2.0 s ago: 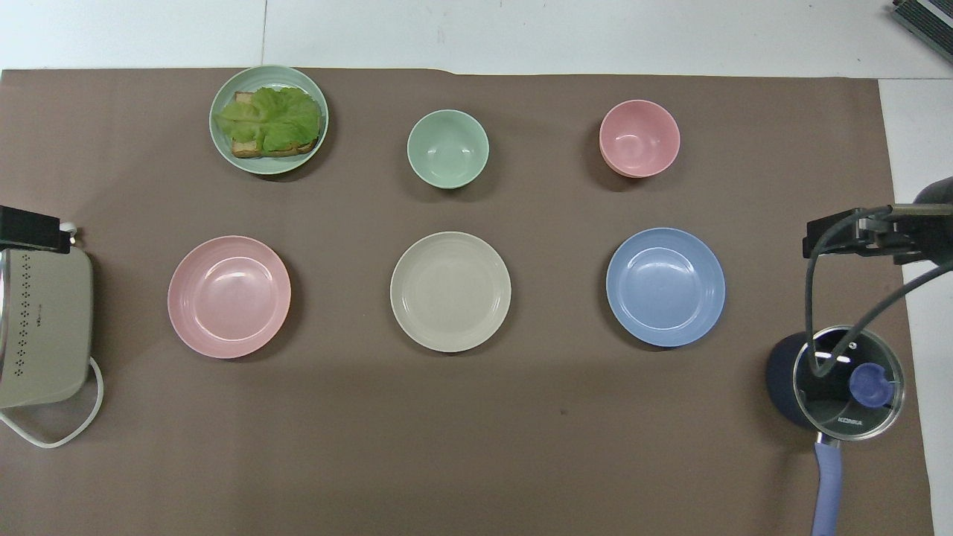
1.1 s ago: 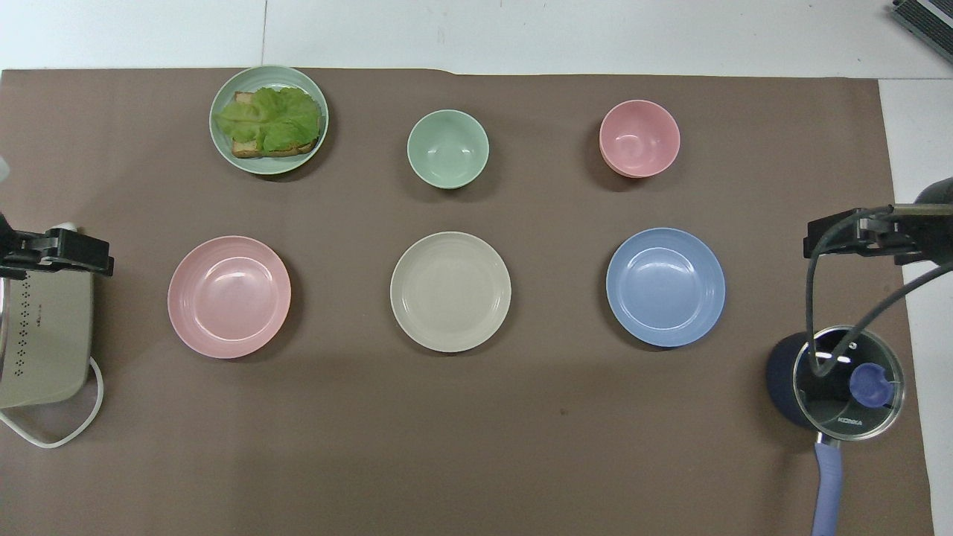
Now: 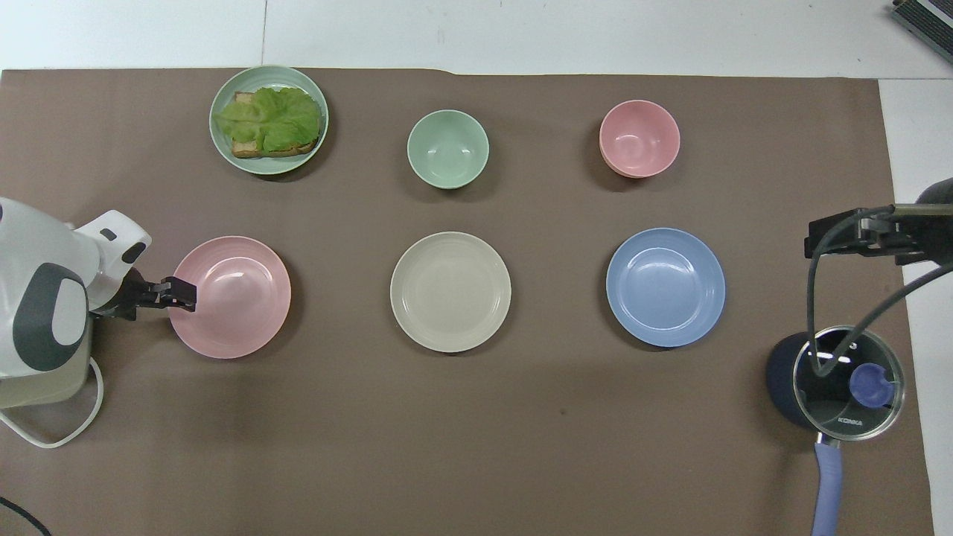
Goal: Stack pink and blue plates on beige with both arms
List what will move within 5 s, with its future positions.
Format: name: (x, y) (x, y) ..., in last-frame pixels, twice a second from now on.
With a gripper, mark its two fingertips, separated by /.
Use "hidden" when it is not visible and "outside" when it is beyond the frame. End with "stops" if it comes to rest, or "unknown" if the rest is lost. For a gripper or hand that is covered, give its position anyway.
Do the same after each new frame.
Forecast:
pink plate: (229, 296) (229, 296) (226, 306) (266, 287) (382, 288) (440, 296) (449, 294) stops
robot's left gripper: (187, 302)/(132, 312) (186, 316)/(154, 323) (163, 319)/(160, 320) (178, 300)/(175, 301) (323, 298)/(319, 299) (386, 309)/(383, 310) (407, 295)/(370, 305) (281, 247)/(220, 255) (144, 239)/(67, 242) (121, 238)/(38, 241) (104, 237)/(20, 243)
robot's right gripper: (897, 254)/(811, 248) (898, 254)/(812, 248) (898, 254)/(812, 248) (898, 254)/(812, 248) (899, 254)/(813, 248) (900, 254)/(815, 248) (901, 254)/(815, 248) (902, 253)/(816, 247) (919, 239)/(834, 230) (880, 237)/(803, 235) (830, 246)/(765, 247)

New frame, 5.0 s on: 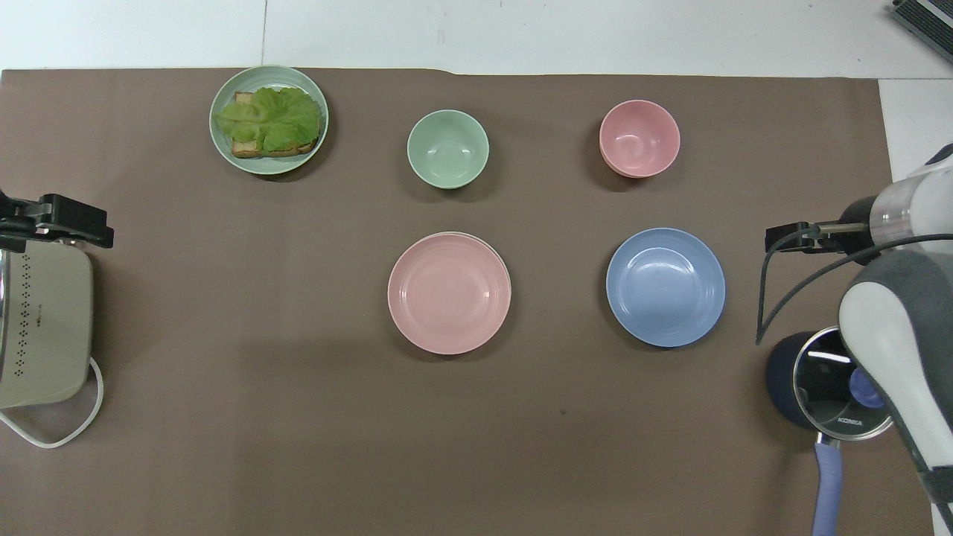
blue plate: (666, 286) (666, 286) (666, 286) (666, 286) (666, 285) (665, 279) (627, 270) (571, 270) (457, 275) (444, 286) (447, 292)
robot's right gripper: (835, 245)/(768, 245) (802, 259)/(743, 260) (762, 268)/(715, 268) (742, 278)/(706, 279) (726, 280)/(715, 281) (727, 274)/(724, 274) (681, 261)/(679, 262) (583, 267)/(580, 267) (514, 285)/(511, 285) (507, 296)/(505, 295) (509, 303)/(505, 302)

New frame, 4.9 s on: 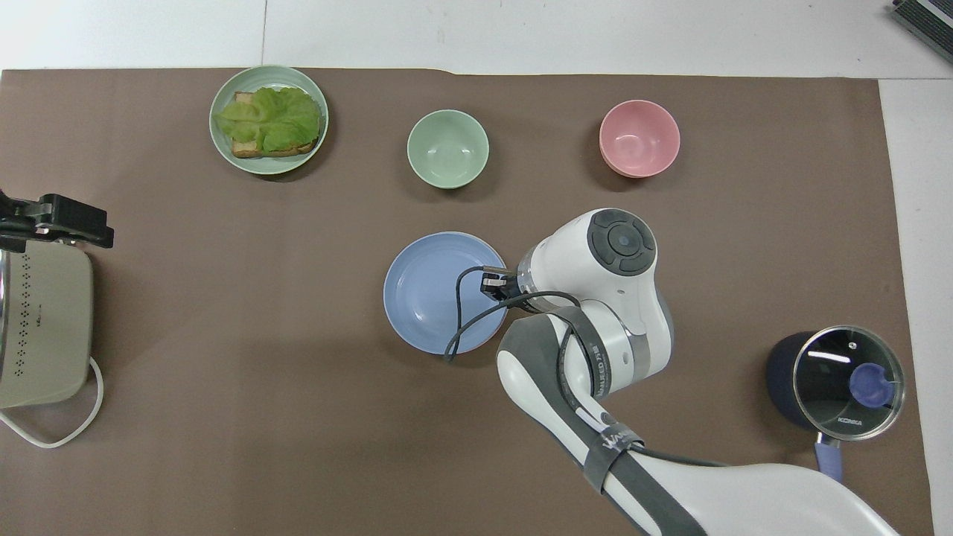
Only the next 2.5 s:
robot's right gripper: (508, 303)/(506, 302) (527, 293)/(492, 285) (685, 257)/(622, 241) (875, 260)/(790, 248) (900, 255)/(808, 248) (896, 255)/(805, 256)

